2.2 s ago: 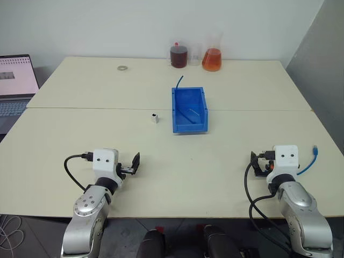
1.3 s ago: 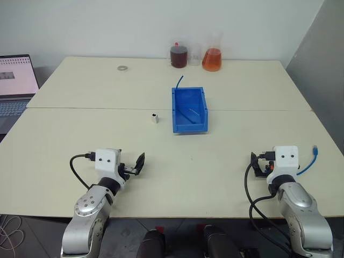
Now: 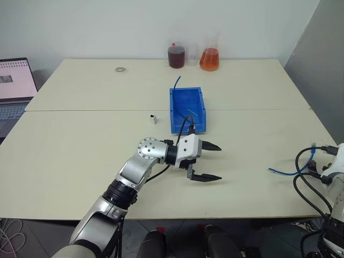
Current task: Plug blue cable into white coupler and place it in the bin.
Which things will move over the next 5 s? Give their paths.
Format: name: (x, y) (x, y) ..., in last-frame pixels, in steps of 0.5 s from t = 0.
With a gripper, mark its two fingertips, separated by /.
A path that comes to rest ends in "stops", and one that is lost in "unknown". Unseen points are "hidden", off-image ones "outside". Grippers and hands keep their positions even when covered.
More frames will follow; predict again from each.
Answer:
blue ethernet cable: (297, 167) (293, 167) (286, 165) (271, 159) (255, 153) (207, 149) (182, 157) stops
left gripper: (221, 150)/(222, 178) (217, 147)/(219, 174) (204, 147)/(210, 173) (180, 150)/(191, 171) (156, 152)/(172, 169) (131, 161)/(154, 169) (117, 170)/(143, 171) (112, 155)/(136, 160) (118, 128)/(138, 139) (139, 121)/(156, 130) (128, 135)/(145, 144)
right gripper: (310, 160)/(333, 158) (301, 154)/(321, 157) (286, 150)/(303, 152) (262, 147)/(272, 147) (238, 144)/(241, 142) (191, 143)/(192, 141) (164, 157)/(166, 150) (174, 158)/(178, 140) (192, 146)/(199, 124) (201, 138)/(211, 116) (209, 135)/(220, 114)

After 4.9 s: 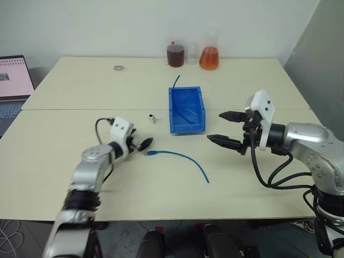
blue ethernet cable: (182, 156) (182, 156) (182, 156) (182, 156) (199, 144) (228, 123) (251, 109) (253, 117) (253, 118) (251, 117) (249, 111)
left gripper: (136, 129)/(153, 138) (138, 138)/(149, 152) (150, 143)/(155, 161) (150, 149)/(152, 158) (161, 145)/(162, 149) (181, 134)/(182, 138) (196, 128)/(198, 131) (196, 134)/(198, 137) (197, 135)/(199, 138) (195, 136)/(197, 140) (176, 134)/(183, 146)
right gripper: (206, 136)/(218, 116) (208, 137)/(220, 117) (208, 140)/(219, 120) (209, 141)/(222, 121) (207, 138)/(219, 122) (204, 132)/(214, 120) (202, 128)/(208, 120) (199, 133)/(202, 126) (197, 133)/(200, 130) (197, 130)/(199, 128) (198, 123)/(200, 121)

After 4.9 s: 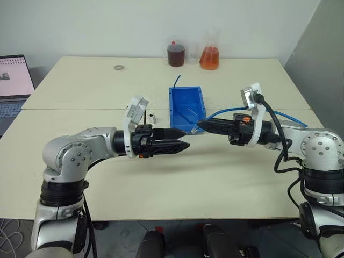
blue ethernet cable: (247, 112) (252, 109) (252, 107) (253, 106) (254, 106) (254, 106) (259, 106) (240, 116) (225, 127) (221, 133) (219, 132)
white coupler: (155, 118) (155, 118) (155, 118) (155, 118) (155, 118) (157, 117) (149, 138) (173, 157) (182, 159) stops
left gripper: (187, 133)/(190, 145) (141, 134)/(158, 143) (131, 125)/(150, 131) (147, 118)/(164, 125) (152, 117)/(166, 121) (154, 117)/(162, 119) (147, 137)/(154, 142) (172, 154)/(177, 162) (181, 155)/(186, 163) (181, 157)/(187, 165) (180, 157)/(185, 166)
right gripper: (197, 124)/(198, 122) (201, 121)/(203, 118) (202, 117)/(204, 115) (203, 115)/(205, 113) (205, 114)/(207, 112) (205, 114)/(207, 112) (207, 114)/(209, 112) (191, 135)/(193, 131) (181, 150)/(182, 145) (182, 156)/(183, 151) (181, 156)/(182, 151)

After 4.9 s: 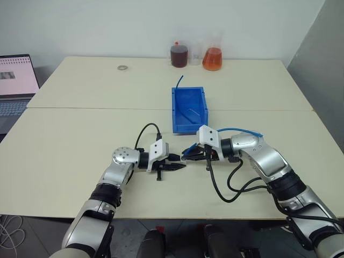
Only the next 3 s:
blue ethernet cable: (219, 133) (218, 131) (218, 130) (221, 120) (217, 113) (212, 107) (210, 101)
white coupler: (183, 161) (184, 158) (184, 155) (185, 144) (184, 134) (182, 125) (182, 119)
left gripper: (181, 157)/(187, 166) (175, 153)/(181, 166) (169, 149)/(175, 167) (163, 134)/(173, 157) (160, 126)/(174, 144) (156, 118)/(174, 132) (154, 110)/(175, 121)
right gripper: (181, 157)/(182, 152) (182, 153)/(183, 148) (183, 150)/(184, 145) (186, 135)/(188, 132) (185, 124)/(186, 121) (184, 112)/(185, 109) (185, 101)/(187, 98)

